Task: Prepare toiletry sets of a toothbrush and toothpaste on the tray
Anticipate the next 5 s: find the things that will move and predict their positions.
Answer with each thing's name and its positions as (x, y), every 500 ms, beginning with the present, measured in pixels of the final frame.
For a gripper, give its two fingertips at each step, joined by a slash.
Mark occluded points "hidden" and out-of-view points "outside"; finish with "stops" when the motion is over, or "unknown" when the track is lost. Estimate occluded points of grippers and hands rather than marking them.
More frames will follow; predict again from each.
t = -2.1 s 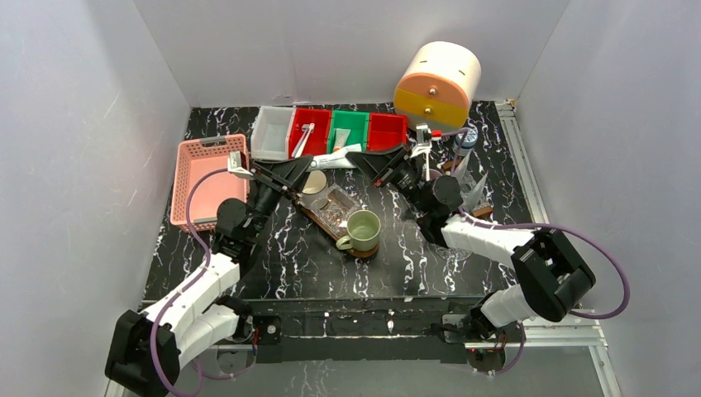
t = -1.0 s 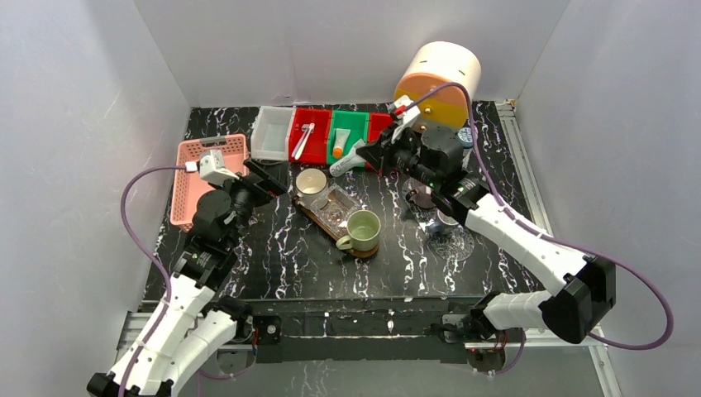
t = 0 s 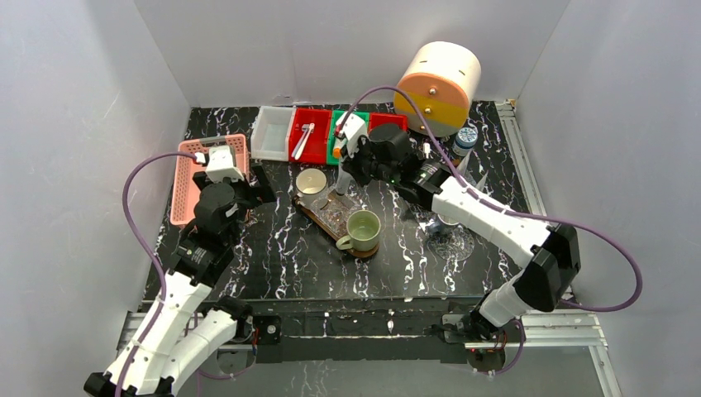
white toothpaste tube: (344, 178) (338, 184) (335, 189) stops
robot's right gripper: (343, 165)/(343, 165) (334, 168)/(334, 168) (333, 173)/(333, 173) (331, 175)/(331, 175) (329, 178)/(329, 178) (329, 181)/(329, 181) (327, 185)/(330, 181) (319, 189)/(335, 170) (328, 140)/(357, 124) (351, 129)/(374, 130) (343, 134)/(357, 136)

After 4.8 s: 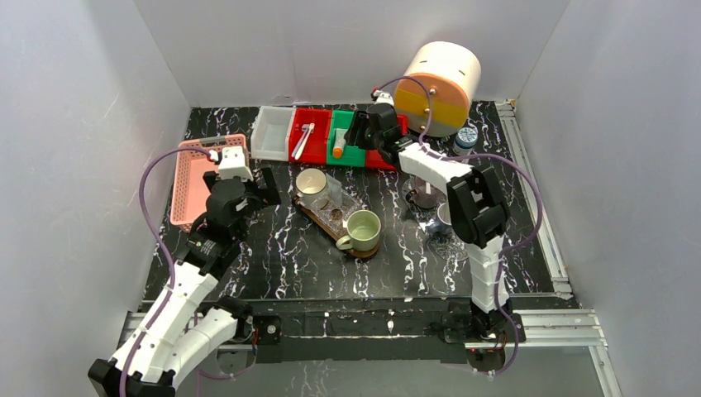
white toothpaste tube with orange cap: (341, 141) (341, 141) (341, 142) (345, 143) (347, 144) hidden (357, 129) (363, 125) (368, 122) (365, 146) (361, 162)
robot's left gripper: (236, 182)/(273, 178) (238, 182)/(275, 178) (240, 182)/(276, 179) (240, 182)/(276, 179) (240, 182)/(276, 179) (240, 182)/(276, 179) (240, 181)/(276, 178) (243, 181)/(279, 175) (264, 160)/(295, 152) (295, 152)/(319, 143) (324, 145)/(339, 133)
robot's right gripper: (346, 135)/(361, 138) (339, 138)/(352, 140) (338, 142)/(350, 144) (343, 143)/(357, 143) (340, 147)/(354, 146) (342, 152)/(352, 152) (349, 148)/(358, 148) (358, 141)/(368, 140) (367, 143)/(377, 139) (367, 171)/(374, 162) (364, 185)/(370, 174)

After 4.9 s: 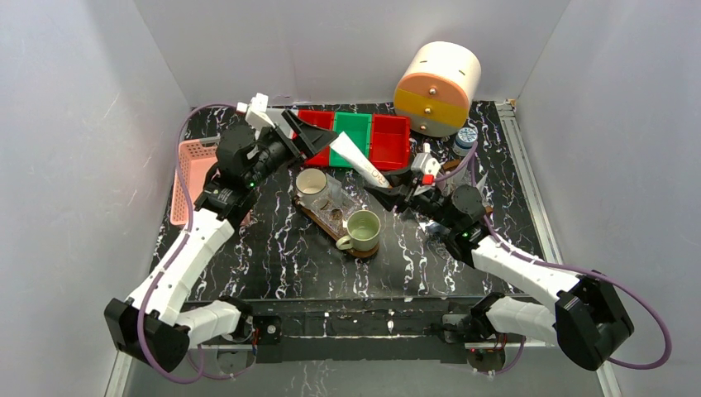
white toothpaste tube with orange cap: (360, 161) (361, 166) (363, 168) (354, 173) (355, 185) (356, 197) (352, 202) (347, 204) hidden hidden hidden
robot's left gripper: (321, 145)/(337, 134) (347, 152)/(352, 148) (349, 153)/(350, 152) (345, 154)/(346, 153) (352, 168)/(354, 168) (358, 180)/(360, 180) (358, 179)/(359, 179) (350, 173)/(352, 173) stops
robot's right gripper: (364, 184)/(370, 173) (363, 187)/(368, 176) (364, 190)/(369, 179) (373, 200)/(392, 174) (391, 193)/(418, 177) (410, 184)/(441, 175) (418, 180)/(450, 174) (418, 180)/(451, 174) (416, 181)/(449, 173) stops

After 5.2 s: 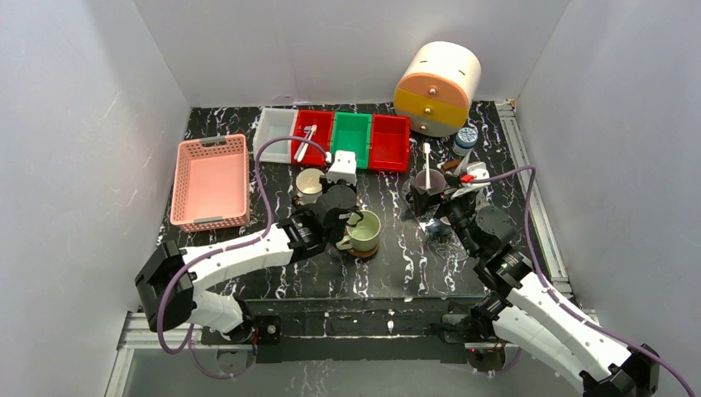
robot's left gripper: (346, 178)/(348, 178) (347, 180)/(349, 180) (345, 185)/(346, 186) (344, 186)/(347, 187) (337, 188)/(348, 188) (334, 177)/(351, 177) (308, 146)/(327, 144) (305, 134)/(319, 134) (305, 134)/(315, 135) (307, 142)/(314, 143) (305, 143)/(312, 144)
robot's right gripper: (412, 183)/(444, 174) (409, 185)/(440, 175) (407, 187)/(438, 175) (406, 187)/(436, 176) (405, 188)/(436, 176) (405, 188)/(435, 176) (405, 189)/(435, 177) (402, 184)/(433, 172) (396, 178)/(426, 166) (392, 179)/(422, 167) (388, 180)/(418, 167)

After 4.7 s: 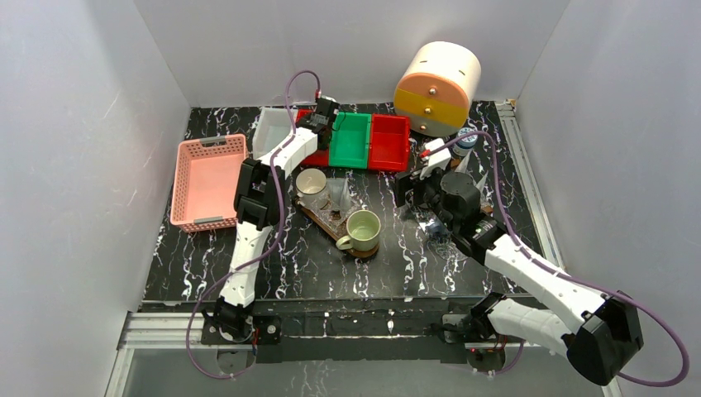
white toothbrush: hidden hidden hidden hidden hidden (309, 114) (302, 115) (296, 122) (300, 139) (298, 142) (296, 144)
robot's left gripper: (305, 143)/(313, 144) (304, 139)/(312, 141) (303, 137)/(311, 139) (303, 143)/(310, 145) (307, 148)/(310, 148) (309, 122)/(312, 122) (301, 118)/(305, 117) (302, 125)/(304, 124) (306, 140)/(307, 138) stops
robot's right gripper: (391, 179)/(420, 167) (388, 180)/(417, 167) (387, 180)/(416, 167) (386, 181)/(415, 168) (386, 181)/(415, 168) (389, 176)/(419, 163) (389, 170)/(419, 156) (360, 176)/(384, 155) (321, 191)/(344, 168) (293, 186)/(318, 163) (295, 180)/(309, 169)

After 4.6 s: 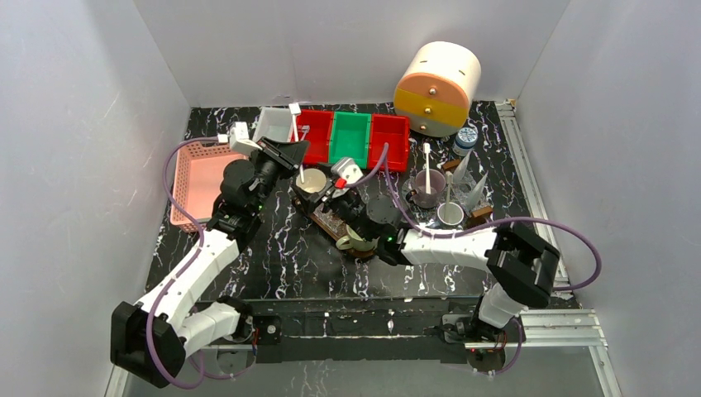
white toothbrush: (298, 143) (295, 145) (292, 146) (291, 149) (298, 151) (320, 151) (326, 165) (329, 170) (330, 173) (328, 176) (307, 183)
robot's left gripper: (305, 142)/(307, 141) (304, 145)/(305, 144) (302, 146)/(303, 145) (307, 151)/(308, 150) (294, 152)/(308, 147) (293, 151)/(309, 148) (297, 151)/(309, 147) (303, 149)/(313, 144) (313, 151)/(317, 149) (312, 152)/(316, 150) (286, 160)/(290, 158)
robot's right gripper: (292, 182)/(316, 162) (295, 180)/(306, 171) (303, 175)/(313, 168) (305, 172)/(308, 170) (313, 171)/(315, 168) (337, 171)/(339, 169) (342, 183)/(344, 181) (346, 186)/(348, 184) (346, 189)/(348, 187) (345, 190)/(347, 187) (338, 203)/(356, 179)

